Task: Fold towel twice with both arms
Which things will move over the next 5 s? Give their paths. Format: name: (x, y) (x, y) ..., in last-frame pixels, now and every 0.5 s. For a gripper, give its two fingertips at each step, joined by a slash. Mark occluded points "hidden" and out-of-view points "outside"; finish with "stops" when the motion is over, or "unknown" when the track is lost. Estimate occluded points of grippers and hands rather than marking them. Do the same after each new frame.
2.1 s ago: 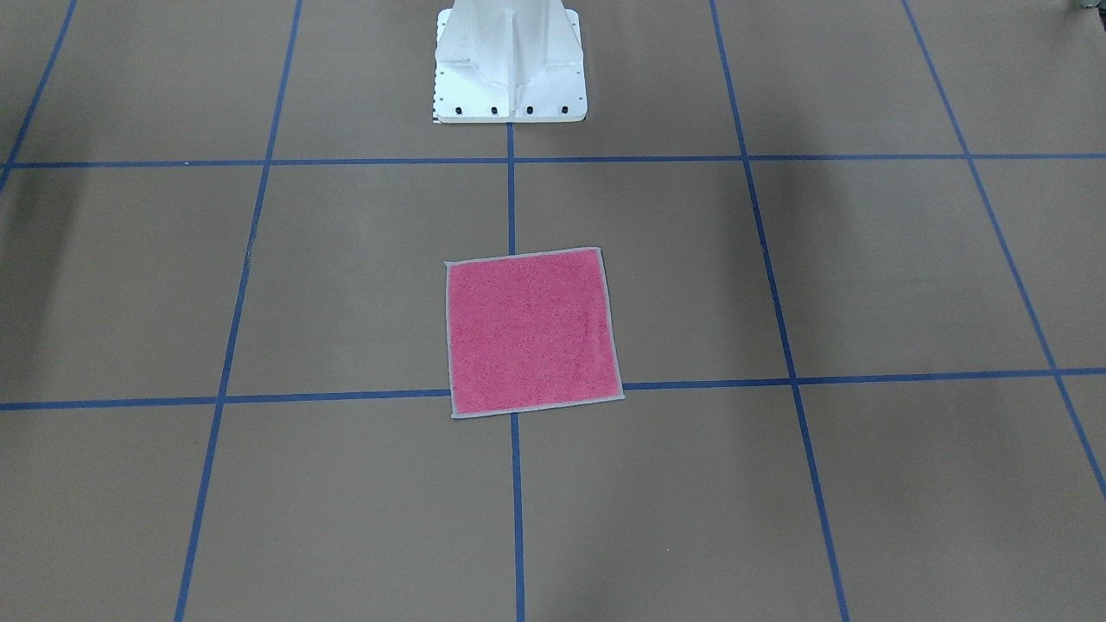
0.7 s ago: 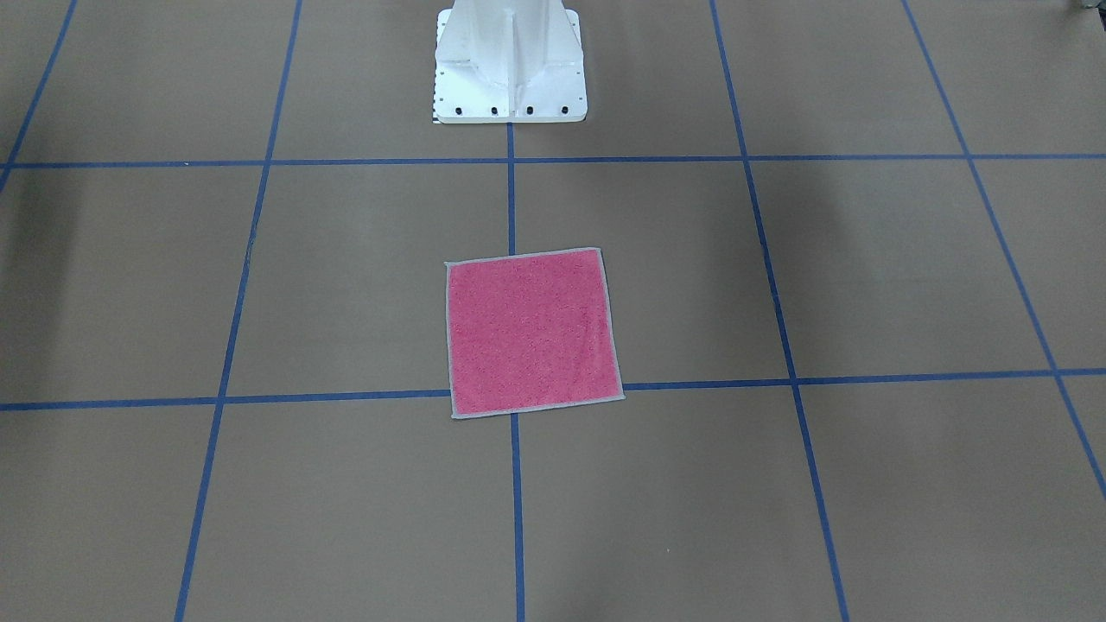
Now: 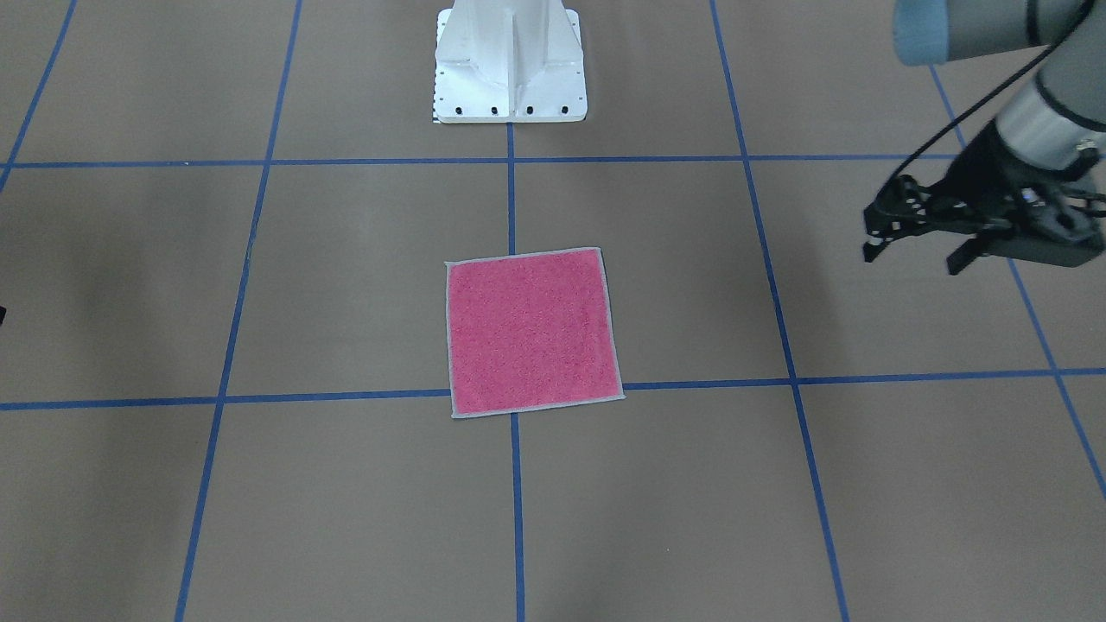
robot's left gripper: (942, 269)/(865, 257) (759, 276)/(701, 271) (674, 283)/(624, 283) (634, 286)/(588, 288) (627, 278)/(582, 280) (617, 265)/(572, 267) (605, 259)/(566, 261) (600, 258)/(566, 260) (600, 258)/(566, 260) (595, 258)/(566, 260) (582, 257)/(572, 258)
robot's right gripper: (2, 322)/outside (80, 320)/(7, 333) (169, 313)/(105, 326) (201, 308)/(139, 323) (209, 306)/(148, 321) stops

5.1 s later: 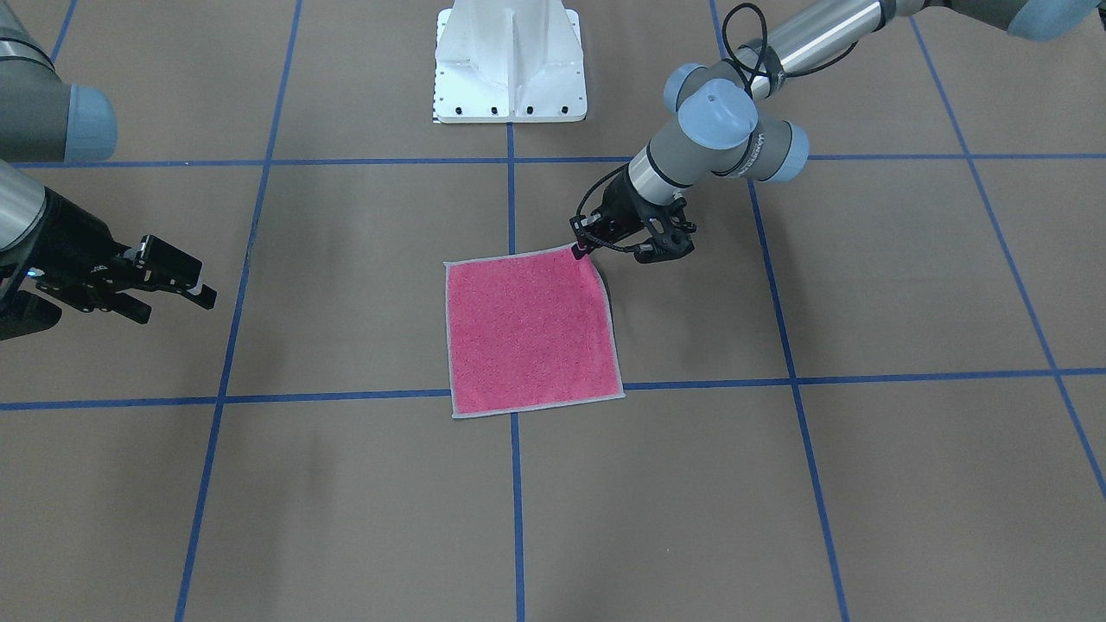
robot's right gripper: (213, 304)/(152, 319) (283, 294)/(224, 305) (389, 282)/(331, 288) (418, 275)/(360, 282) (452, 280)/(397, 282) (477, 272)/(427, 268) (494, 260)/(445, 256) (494, 261)/(445, 256) (495, 260)/(448, 256) (495, 260)/(454, 256) (497, 261)/(461, 257)

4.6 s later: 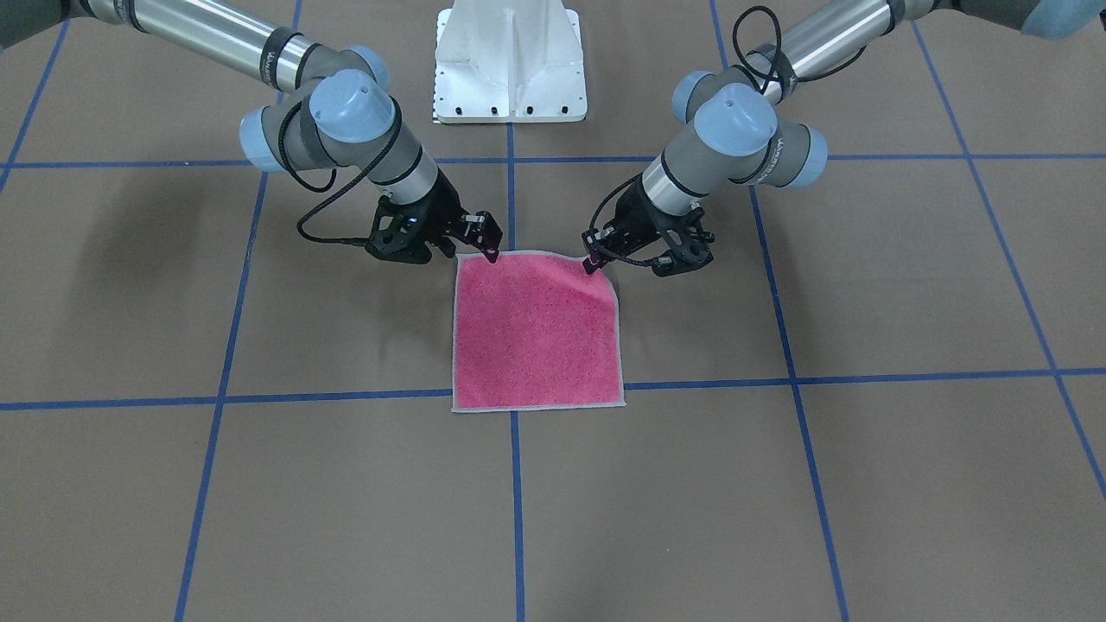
pink and grey towel: (537, 332) (537, 332) (537, 332) (537, 332) (537, 338) (537, 346) (541, 363) (541, 368) stops
robot's left gripper: (588, 270)/(587, 271) (588, 270)/(588, 270) (589, 271)/(588, 271) (589, 271)/(588, 271) (591, 274)/(591, 274) (592, 297)/(591, 297) (602, 330)/(601, 330) (604, 338)/(604, 338) (600, 351)/(599, 351) (600, 365)/(599, 365) (604, 371)/(603, 372)
robot's right gripper: (496, 260)/(456, 256) (496, 261)/(461, 257) (494, 261)/(461, 258) (478, 262)/(477, 262) (476, 265)/(476, 265) (471, 281)/(470, 281) (477, 311)/(476, 311) (475, 339)/(474, 338) (484, 354)/(483, 354) (474, 369)/(473, 369) (476, 375)/(475, 374)

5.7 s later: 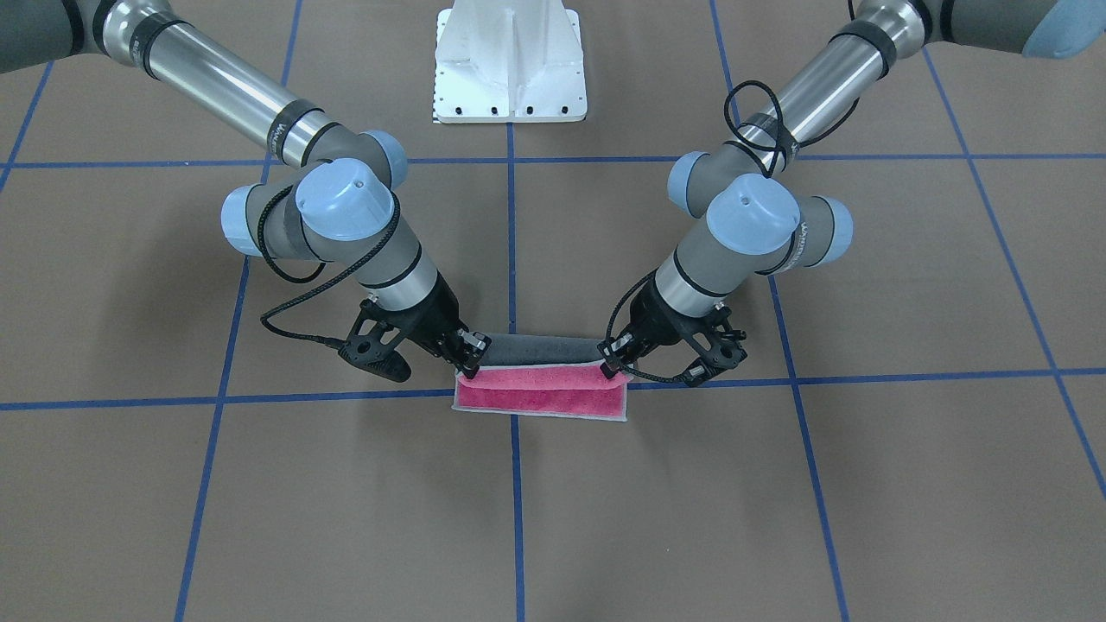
pink and grey towel: (541, 377) (542, 378) (542, 379) (543, 380) (543, 380) (543, 380) (543, 380) (542, 379) (533, 354) (523, 329) (548, 285)
robot's left gripper: (607, 374)/(606, 374) (604, 371)/(590, 379) (623, 363)/(581, 386) (649, 384)/(607, 410) (665, 392)/(624, 420) (665, 392)/(624, 421) (663, 391)/(622, 421) (664, 391)/(623, 420) (666, 391)/(625, 420) (671, 392)/(631, 421) (687, 391)/(648, 419)
robot's right gripper: (475, 376)/(474, 376) (489, 379)/(465, 372) (500, 382)/(448, 367) (503, 381)/(452, 363) (500, 366)/(449, 345) (500, 350)/(450, 330) (492, 351)/(454, 335) (474, 351)/(466, 348) (463, 320)/(462, 319) (491, 254)/(491, 254) (568, 195)/(567, 195)

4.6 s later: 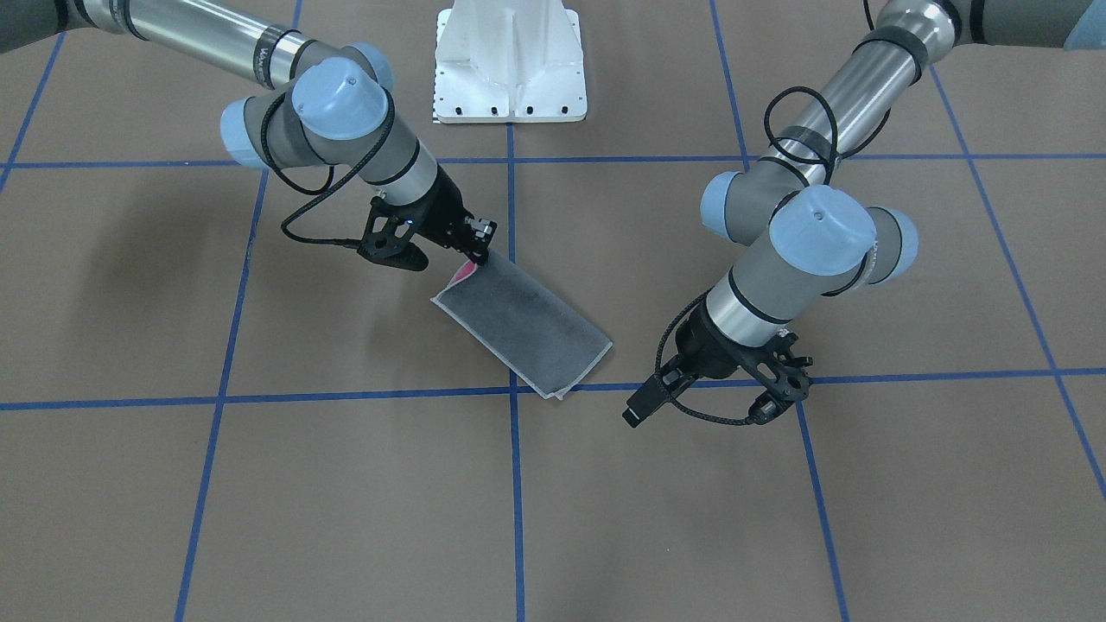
pink and grey towel: (522, 325) (553, 277) (568, 259) stops
robot's left gripper: (673, 391)/(633, 420) (690, 390)/(651, 418) (697, 390)/(657, 417) (697, 391)/(658, 418) (715, 386)/(675, 410) (804, 363)/(765, 380) (824, 353)/(786, 368) stops
robot's right gripper: (502, 242)/(501, 242) (579, 193)/(578, 193) (614, 196)/(598, 197) (621, 207)/(569, 208) (596, 251)/(542, 249) (586, 277)/(532, 275) (586, 300)/(531, 299) (596, 314)/(541, 312) (596, 319)/(540, 317) (587, 331)/(532, 328) (580, 347)/(523, 343)

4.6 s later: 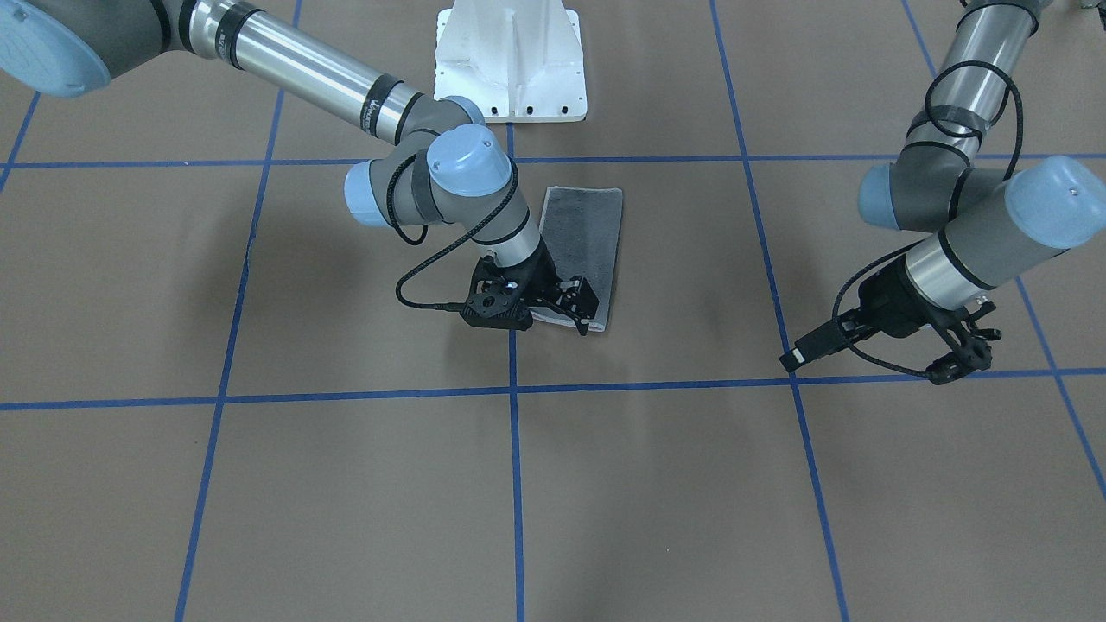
robot's left gripper: (823, 351)/(785, 365) (819, 349)/(781, 364) (765, 292)/(730, 305) (669, 209)/(631, 217) (642, 188)/(602, 194) (639, 193)/(600, 200) (632, 194)/(598, 200) (625, 197)/(596, 202) (625, 198)/(597, 203) (620, 199)/(596, 203) (615, 201)/(596, 204)
robot's right gripper: (586, 333)/(531, 329) (577, 351)/(520, 347) (511, 392)/(451, 385) (422, 424)/(361, 415) (414, 427)/(352, 418) stops

